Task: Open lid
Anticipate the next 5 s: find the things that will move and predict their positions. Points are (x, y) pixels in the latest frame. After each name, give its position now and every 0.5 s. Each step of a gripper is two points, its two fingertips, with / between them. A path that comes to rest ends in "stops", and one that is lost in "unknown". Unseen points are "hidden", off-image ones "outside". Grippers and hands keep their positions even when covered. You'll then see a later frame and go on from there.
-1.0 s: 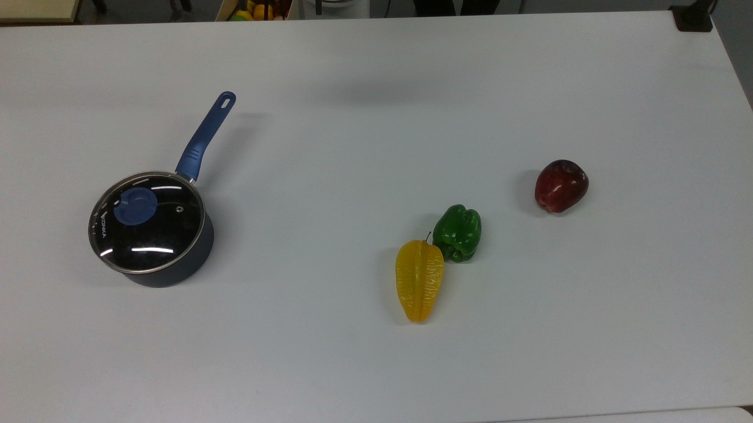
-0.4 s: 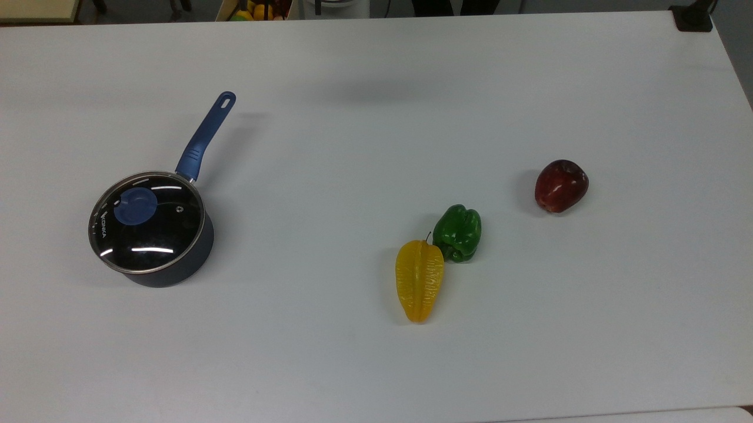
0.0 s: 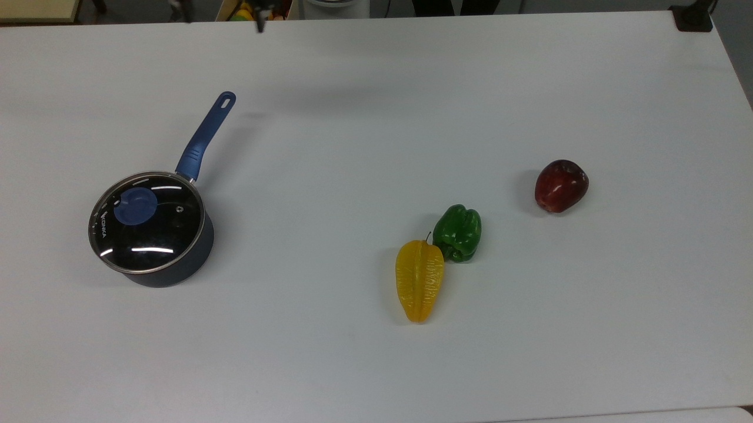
glass lid with blue knob: (147, 222) (147, 222) (147, 222) (146, 222) (146, 222) (146, 222) (146, 222) (144, 222) (141, 221) (123, 203) (58, 154)
gripper: (192, 20)/(257, 29) (106, 100)/(168, 111) (92, 171)/(150, 184) (98, 191)/(153, 205) (103, 192)/(157, 207) (113, 198)/(164, 213) (110, 202)/(160, 216) (114, 206)/(159, 217) (118, 208)/(153, 217) (99, 186)/(137, 196) (28, 136)/(62, 148)

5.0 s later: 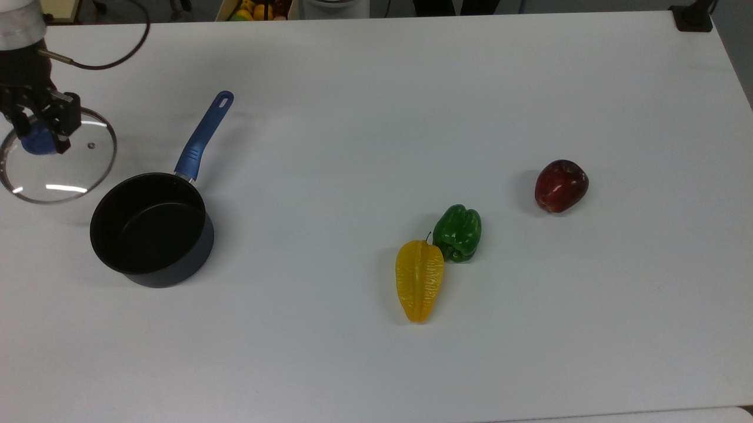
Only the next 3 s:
gripper: (29, 137)/(63, 149) (30, 135)/(60, 146) (35, 148)/(66, 160) (21, 145)/(67, 162) (35, 127)/(90, 144) (150, 78)/(214, 89) (246, 21)/(311, 25)

